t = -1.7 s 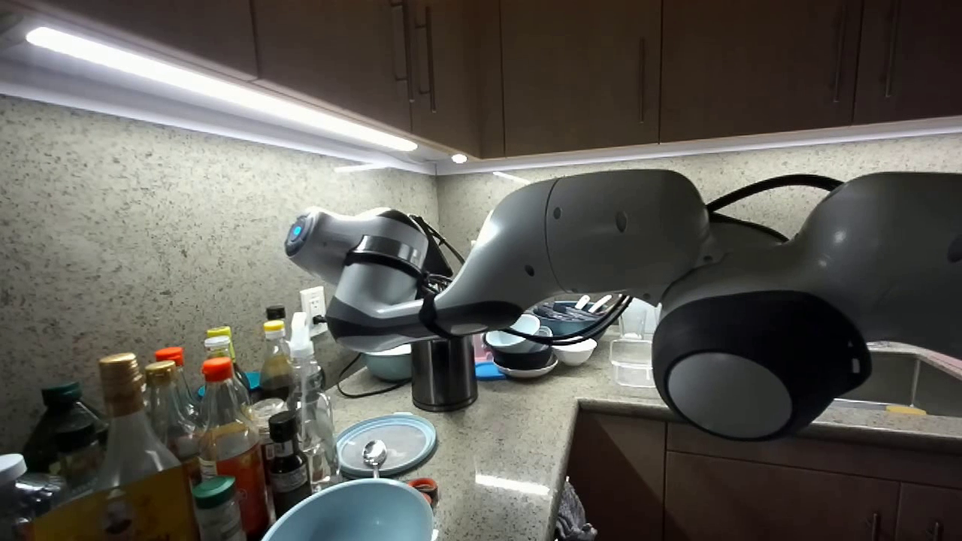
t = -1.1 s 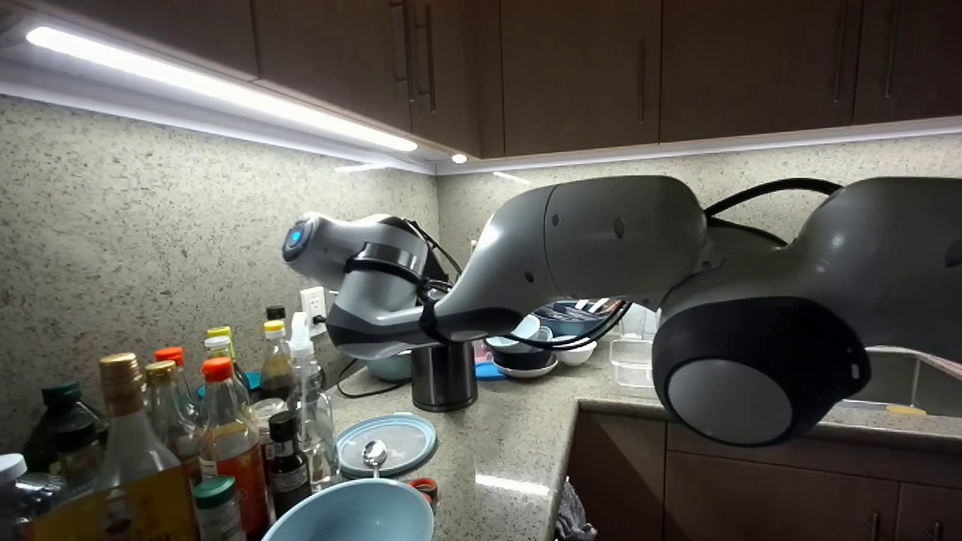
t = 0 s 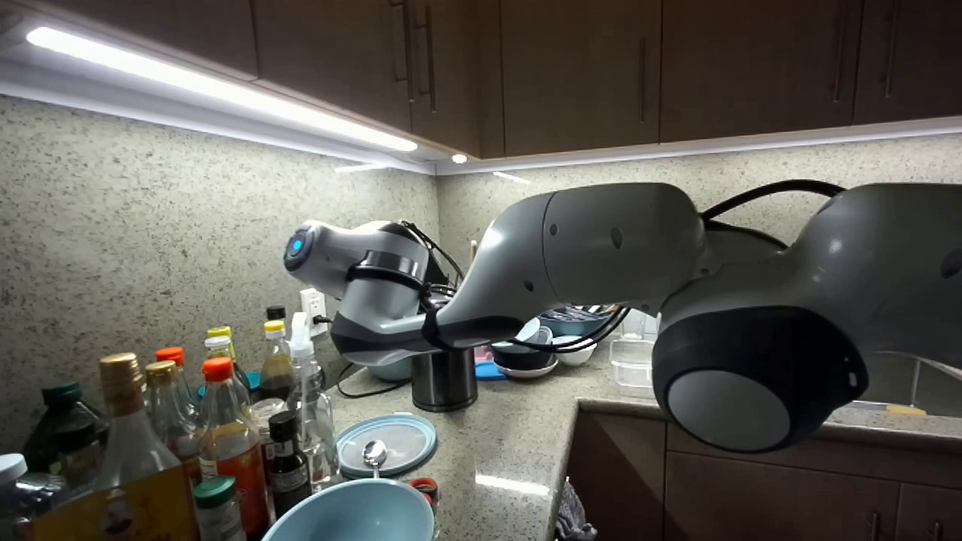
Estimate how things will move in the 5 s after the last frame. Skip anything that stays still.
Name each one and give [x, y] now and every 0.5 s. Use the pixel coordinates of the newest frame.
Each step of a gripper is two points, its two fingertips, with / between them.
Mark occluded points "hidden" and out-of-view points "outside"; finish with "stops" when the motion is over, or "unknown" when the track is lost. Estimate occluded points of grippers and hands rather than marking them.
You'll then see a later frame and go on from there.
gripper: [426, 298]/[443, 330] [433, 287]/[451, 319] [437, 293]/[456, 324] [428, 289]/[447, 321] [406, 290]/[420, 324] [408, 297]/[422, 331] [424, 300]/[435, 333] [426, 300]/[436, 334] [425, 297]/[434, 332] [427, 297]/[436, 332] [437, 293]/[447, 328]

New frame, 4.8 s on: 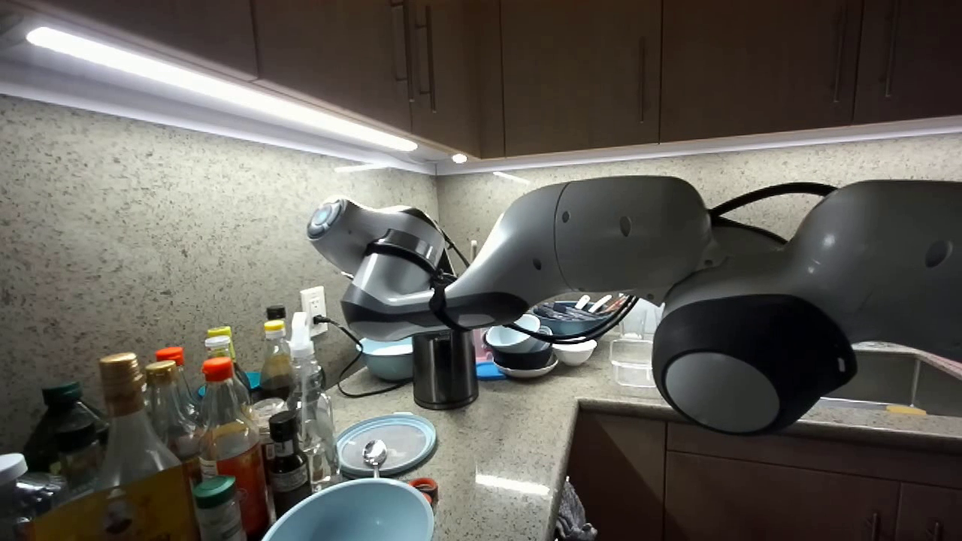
gripper: [432, 295]/[442, 330] [445, 294]/[454, 328] [451, 304]/[461, 338] [424, 304]/[432, 339] [407, 297]/[411, 331] [419, 309]/[413, 347] [435, 329]/[419, 370] [452, 327]/[429, 367] [456, 329]/[435, 369] [453, 335]/[442, 374] [449, 326]/[438, 365]

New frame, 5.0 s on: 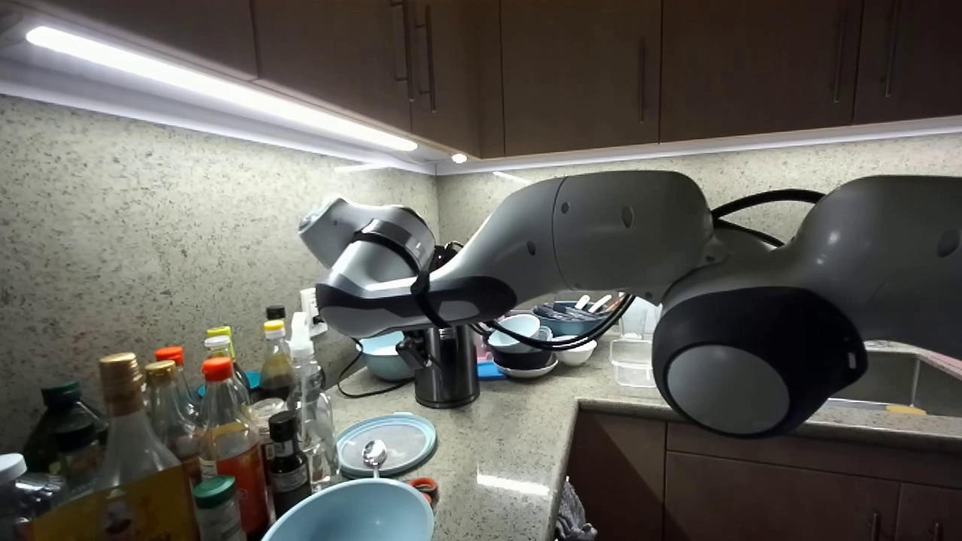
gripper: [449, 326]/[438, 365] [449, 322]/[438, 361] [450, 329]/[440, 368] [451, 331]/[440, 370] [450, 333]/[439, 372] [448, 332]/[438, 371] [455, 332]/[447, 371] [457, 332]/[449, 370] [466, 337]/[459, 375] [472, 335]/[465, 373] [462, 325]/[449, 367]

